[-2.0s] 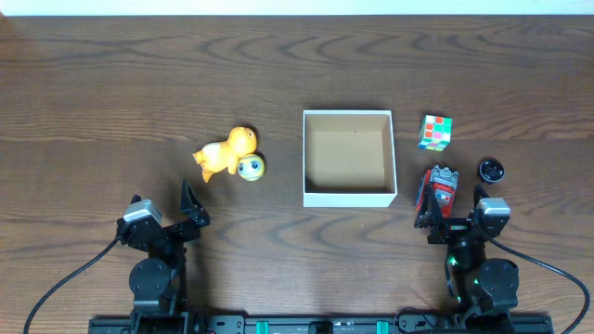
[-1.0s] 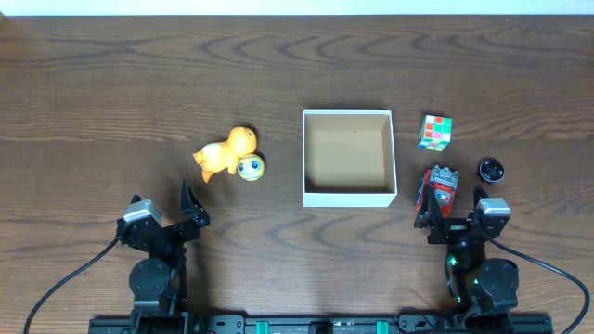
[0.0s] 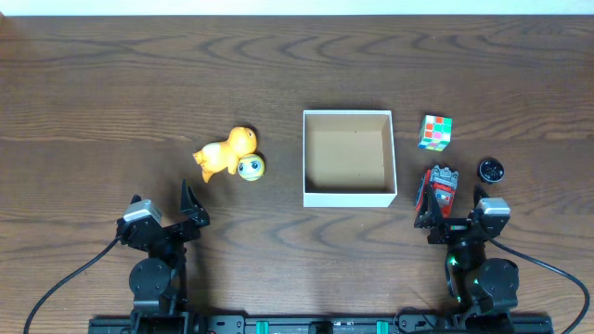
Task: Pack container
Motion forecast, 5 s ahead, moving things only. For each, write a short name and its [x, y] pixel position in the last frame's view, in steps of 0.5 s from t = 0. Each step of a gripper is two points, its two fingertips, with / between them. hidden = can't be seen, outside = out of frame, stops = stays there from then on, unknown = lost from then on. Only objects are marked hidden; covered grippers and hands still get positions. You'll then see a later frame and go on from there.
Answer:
robot's right gripper: [428, 184]/[475, 186] [428, 184]/[475, 186] [428, 184]/[475, 186] [429, 184]/[476, 186] [456, 172]/[506, 182] [458, 130]/[515, 142] [420, 156]/[469, 164] [431, 152]/[479, 165] [425, 161]/[470, 174] [420, 177]/[459, 183] [424, 183]/[465, 190]

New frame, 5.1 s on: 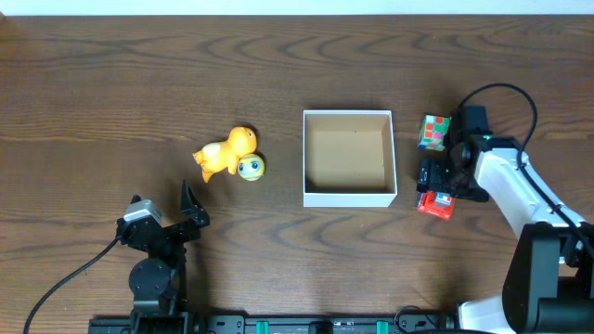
red toy truck: [438, 193] [439, 192] [438, 183] [435, 166] [436, 161] [437, 148] [438, 134] [391, 129] [368, 146] [365, 162] [373, 166]
robot's right gripper: [424, 186]/[464, 192] [429, 181]/[454, 186] [433, 159]/[462, 164] [428, 149]/[467, 156] [425, 147]/[466, 154] [428, 158]/[449, 162] [430, 131]/[455, 137] [377, 115]/[403, 118] [344, 144]/[371, 142] [348, 156]/[374, 153] [358, 159]/[385, 155]

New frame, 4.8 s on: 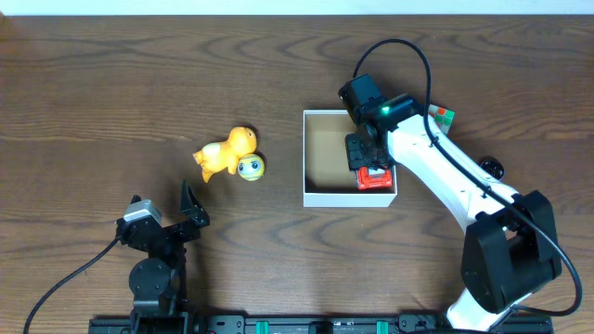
robot's right gripper: [358, 159]/[384, 155] [358, 159]/[385, 155] [356, 156]/[382, 152] [356, 159]/[381, 155] [357, 169]/[383, 165] [352, 167]/[385, 163] [345, 158]/[381, 154] [349, 151]/[371, 146] [358, 165]/[378, 160] [360, 160]/[382, 154] [357, 132]/[372, 128]

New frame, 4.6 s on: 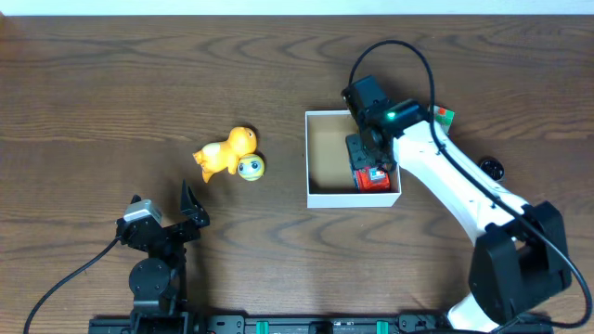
robot's right gripper: [357, 154]/[384, 148] [358, 130]/[371, 126] [360, 135]/[371, 132] [361, 136]/[367, 134] [364, 137]/[364, 137] [364, 139]/[364, 139] [374, 146]/[374, 146] [372, 145]/[373, 145] [366, 101]/[396, 95] [443, 81]/[496, 86] [437, 107]/[481, 118]

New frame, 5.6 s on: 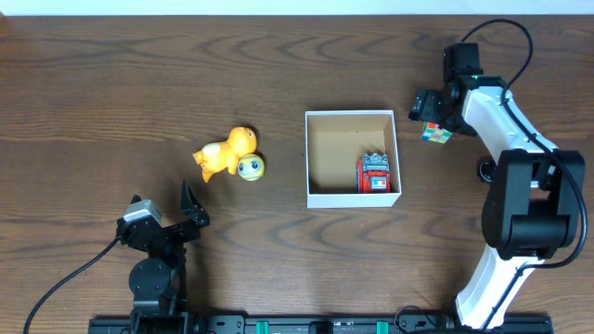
colourful puzzle cube: [438, 125] [434, 125] [436, 124] [436, 125] [440, 125] [432, 108] hidden hidden hidden hidden [371, 137]
robot's right gripper: [419, 112]/[459, 123] [420, 124]/[453, 133] [421, 117]/[452, 125] [423, 125]/[453, 133] [429, 125]/[452, 131] [422, 108]/[447, 110] [378, 114]/[405, 110] [364, 124]/[390, 121] [361, 134]/[386, 131] [360, 130]/[385, 127] [360, 137]/[384, 134]

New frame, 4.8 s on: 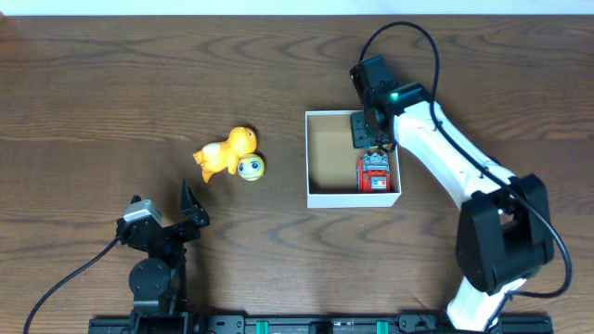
colourful puzzle cube: [370, 135] [371, 138] [379, 140] stops
robot's right gripper: [360, 135]/[385, 132] [357, 139]/[387, 135] [358, 141]/[389, 137] [362, 107]/[395, 102] [502, 97]/[544, 108] [523, 140]/[563, 159] [485, 161]/[524, 177] [484, 159]/[520, 174] [476, 168]/[510, 181] [481, 170]/[503, 179] [468, 139]/[491, 144]

